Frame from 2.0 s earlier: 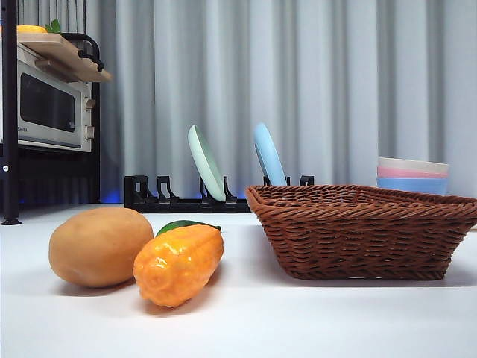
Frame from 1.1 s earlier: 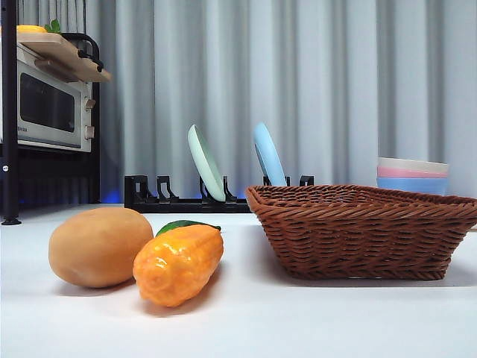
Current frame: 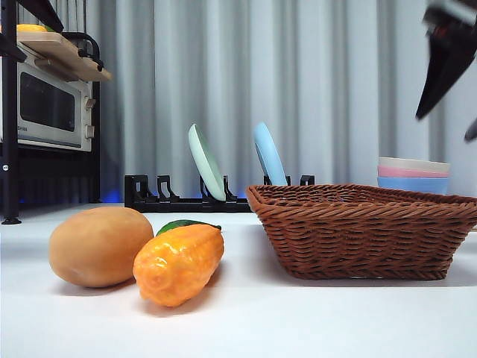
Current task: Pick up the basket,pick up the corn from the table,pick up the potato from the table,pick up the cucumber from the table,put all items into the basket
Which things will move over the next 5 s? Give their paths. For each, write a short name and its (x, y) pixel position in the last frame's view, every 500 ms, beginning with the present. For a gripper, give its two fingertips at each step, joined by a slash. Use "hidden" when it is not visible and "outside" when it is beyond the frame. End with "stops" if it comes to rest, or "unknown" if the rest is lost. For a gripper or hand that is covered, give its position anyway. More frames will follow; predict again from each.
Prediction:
brown wicker basket: (361, 231) (365, 231) (377, 177) (393, 75) (397, 59) (397, 62) (386, 88) (366, 121) (355, 119) (354, 116) (359, 115)
tan potato: (101, 247) (101, 247) (101, 247) (101, 247) (99, 247) (84, 249) (86, 248) stops
green cucumber: (185, 233) (185, 233) (185, 233) (185, 233) (185, 233) (184, 233) (208, 119) (233, 1) hidden hidden hidden
left gripper: (25, 59)/(61, 30) (39, 55)/(75, 25) (69, 108)/(115, 84) (113, 212)/(182, 202) (134, 227)/(192, 219) (157, 235)/(179, 234) outside outside (284, 103)/(324, 96) outside (26, 108)/(124, 90)
right gripper: (417, 118)/(466, 140) (394, 191)/(425, 202) (409, 156)/(418, 159) (437, 50)/(447, 53) (456, 27)/(465, 31) (458, 31)/(466, 35) (434, 57)/(443, 61) (398, 90)/(407, 93) (388, 87)/(397, 89) stops

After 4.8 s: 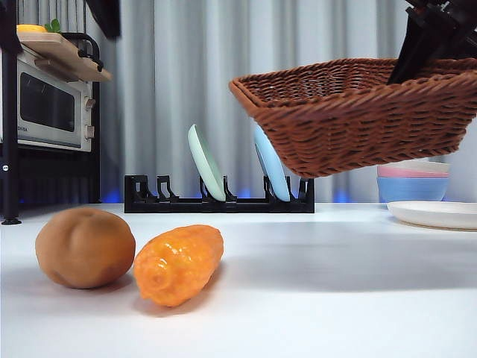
brown wicker basket: (356, 115) (363, 116) (364, 116) (357, 113) (325, 100) (311, 92) (347, 108) (380, 121) (390, 127) (391, 128) (346, 121)
tan potato: (86, 248) (90, 248) (83, 248) hidden (227, 46) hidden hidden (328, 105) (334, 111) (332, 115) hidden
orange-yellow corn cob: (179, 264) (179, 264) (179, 264) (179, 264) (179, 264) (179, 264) (179, 264) (179, 264) (172, 264) hidden (238, 43)
left gripper: (16, 54)/(115, 39) (41, 201)/(140, 178) (52, 251)/(135, 243) outside (202, 57)/(265, 49) (203, 40)/(271, 14) (152, 74)/(225, 40) (137, 163)/(217, 138) (154, 247)/(227, 252) outside (230, 58)/(272, 42)
right gripper: (386, 88)/(395, 91) (395, 91)/(404, 94) (397, 92)/(405, 95) (387, 87)/(396, 90) (357, 71)/(366, 74) (343, 62)/(353, 66) (383, 79)/(392, 83) (420, 94)/(429, 97) (428, 97)/(437, 100) (432, 98)/(441, 101) (386, 87)/(396, 91)

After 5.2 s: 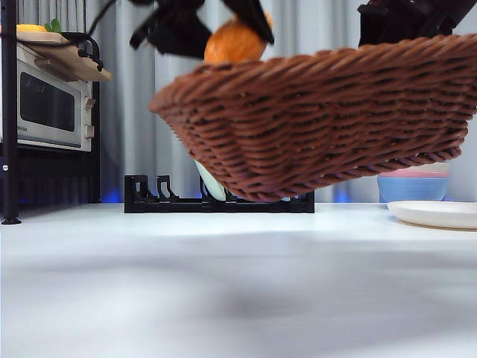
brown wicker basket: (320, 116) (318, 125) (336, 212) (352, 234) stops
tan potato: hidden (224, 102) (268, 189) (282, 204) stops
orange-yellow corn cob: (238, 43) (219, 84) (270, 179) (295, 203) (303, 207) stops
left gripper: (230, 58)/(272, 42) (192, 84)/(279, 55) outside outside outside outside (0, 58)/(49, 49) (0, 82)/(31, 72) outside outside outside
right gripper: (359, 81)/(369, 84) (340, 83)/(349, 87) (358, 181)/(371, 184) (373, 184)/(409, 189) (381, 104)/(446, 117) outside outside outside outside outside outside

